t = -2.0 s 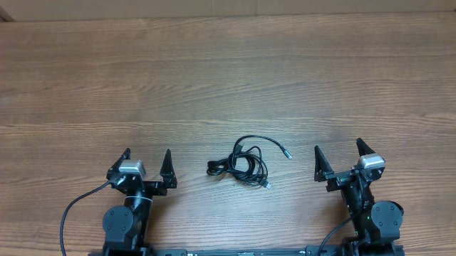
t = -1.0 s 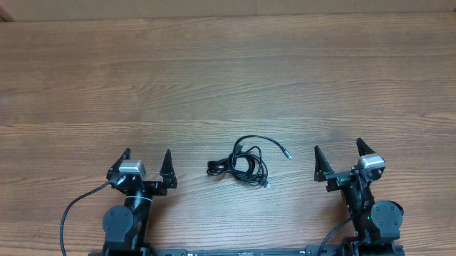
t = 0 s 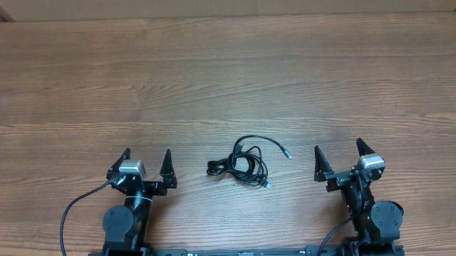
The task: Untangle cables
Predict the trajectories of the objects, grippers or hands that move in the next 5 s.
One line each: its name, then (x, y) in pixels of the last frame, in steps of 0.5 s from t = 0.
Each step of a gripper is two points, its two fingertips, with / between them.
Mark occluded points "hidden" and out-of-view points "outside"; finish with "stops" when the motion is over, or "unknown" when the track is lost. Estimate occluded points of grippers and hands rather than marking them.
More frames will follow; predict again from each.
robot's left gripper: (131, 150)/(168, 150) (131, 150)/(168, 150) (132, 150)/(168, 150) (144, 158)/(177, 160) (137, 154)/(174, 157) (142, 146)/(177, 144) (164, 145)/(199, 144) (192, 154)/(224, 144) (198, 174)/(225, 153) (200, 184)/(223, 159) (206, 180)/(217, 168)

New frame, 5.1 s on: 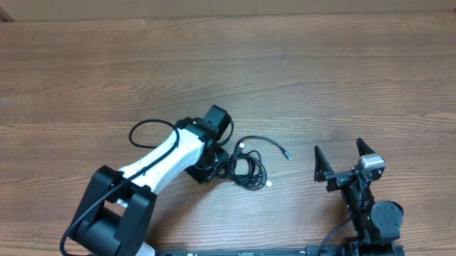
tangled black cable bundle: (246, 166) (258, 157) (258, 127) (254, 124) (252, 117) (259, 116) (279, 117) (300, 122) (321, 134) (330, 136) (318, 138)
robot's left gripper: (211, 176)/(214, 172) (228, 151)/(228, 151) (237, 111)/(237, 111) (232, 109)/(232, 109) (225, 105)/(225, 105) (227, 106)/(227, 106) (252, 101)/(253, 101) (265, 105)/(265, 105) (293, 124)/(293, 124) (301, 128)/(302, 128) (280, 127)/(280, 127)
robot's right gripper: (319, 147)/(356, 140) (319, 147)/(356, 140) (319, 147)/(356, 140) (319, 147)/(356, 140) (312, 150)/(340, 145) (325, 173)/(352, 172) (316, 164)/(342, 168) (311, 142)/(336, 145) (331, 134)/(360, 145) (345, 134)/(377, 150) (341, 137)/(374, 150)

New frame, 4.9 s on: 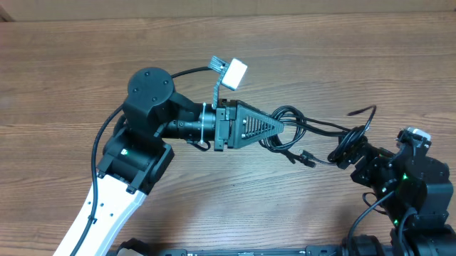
tangled black cable bundle: (318, 137) (317, 141) (315, 145) (316, 149) (322, 159) (314, 164) (312, 166) (302, 154) (289, 133) (298, 139) (293, 145)
robot's left gripper: (281, 126)/(281, 126) (279, 129)/(279, 129) (279, 130)/(279, 130) (261, 116)/(263, 118) (238, 110)/(256, 130) (280, 140)/(284, 182) (303, 151)/(303, 181) (305, 149)/(305, 149) (290, 126)/(290, 126) (311, 134)/(311, 134) (317, 150)/(317, 150)
robot's right gripper: (343, 136)/(377, 151) (324, 145)/(357, 149) (332, 147)/(336, 147) (331, 148)/(331, 148) (328, 150)/(328, 150) (317, 156)/(317, 156) (316, 157)/(316, 157) (305, 164)/(331, 160) (306, 163)/(333, 160) (306, 159)/(332, 139) (324, 146)/(324, 146)

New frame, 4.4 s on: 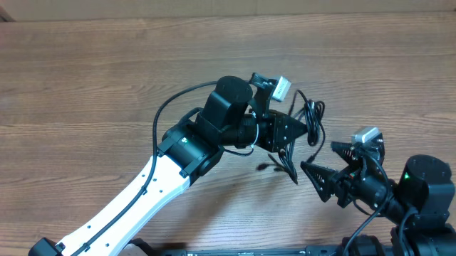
tangled black cable bundle: (299, 137) (294, 144) (289, 150) (284, 156) (279, 164) (276, 169) (269, 152) (276, 154) (277, 154) (276, 159) (275, 168)
robot's left gripper: (307, 130)/(307, 130) (319, 151)/(319, 151) (283, 127)/(284, 127) (256, 122)/(277, 138) (283, 131)/(287, 164) (291, 148)/(291, 148) (272, 122)/(272, 122) (283, 133)/(283, 133) (282, 132)/(285, 134) (271, 121)/(293, 140) (270, 129)/(289, 153)
robot's right gripper: (304, 163)/(330, 144) (325, 144)/(327, 142) (307, 165)/(307, 165) (299, 175)/(299, 175) (297, 177)/(297, 176) (297, 178)/(297, 178) (296, 175)/(314, 157) (310, 154)/(322, 144) (309, 155)/(309, 155) (300, 169)/(300, 169) (301, 165)/(301, 165)

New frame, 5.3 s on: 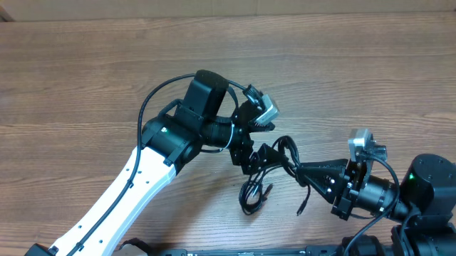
tangled black cable bundle: (274, 173) (272, 173) (271, 172) (270, 171) (272, 171) (276, 171) (283, 169) (279, 171) (277, 170) (275, 169) (273, 169)
robot's left gripper: (275, 130)/(287, 160) (282, 148)/(282, 148) (275, 142)/(275, 142) (266, 133)/(266, 133) (285, 154)/(285, 155) (282, 148)/(282, 148) (287, 146)/(287, 146) (282, 149)/(282, 149) (276, 141)/(276, 141) stops
robot's right gripper: (299, 168)/(299, 168) (297, 169)/(298, 169) (298, 174)/(298, 174) (295, 171)/(308, 146) (301, 161)/(314, 144) (298, 171)/(309, 154) (298, 175)/(306, 161) (302, 167)/(302, 167) (297, 170)/(297, 169) stops

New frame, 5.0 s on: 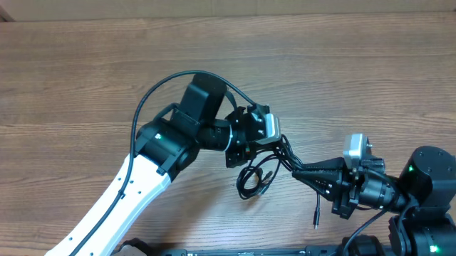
tangled black cable bundle: (273, 169) (271, 163) (269, 157) (263, 150) (261, 143) (272, 146) (277, 147) (278, 149) (283, 169) (274, 166) (259, 148)
robot's left gripper: (276, 142)/(277, 142) (276, 130)/(276, 134) (277, 134)/(277, 134) (252, 115)/(252, 115) (248, 108)/(248, 108) (269, 130)/(269, 130) (270, 133)/(270, 133) (278, 141)/(278, 142) (289, 163)/(289, 163) (288, 145)/(288, 145) (259, 116)/(259, 116)
robot's right gripper: (295, 171)/(295, 171) (294, 174)/(294, 174) (294, 179)/(294, 178) (295, 174)/(302, 158) (296, 173)/(305, 154) (296, 170)/(310, 143) (304, 156)/(316, 138) (301, 165)/(318, 137) (308, 151)/(313, 143) (308, 157)/(308, 157) (295, 182)/(295, 181)

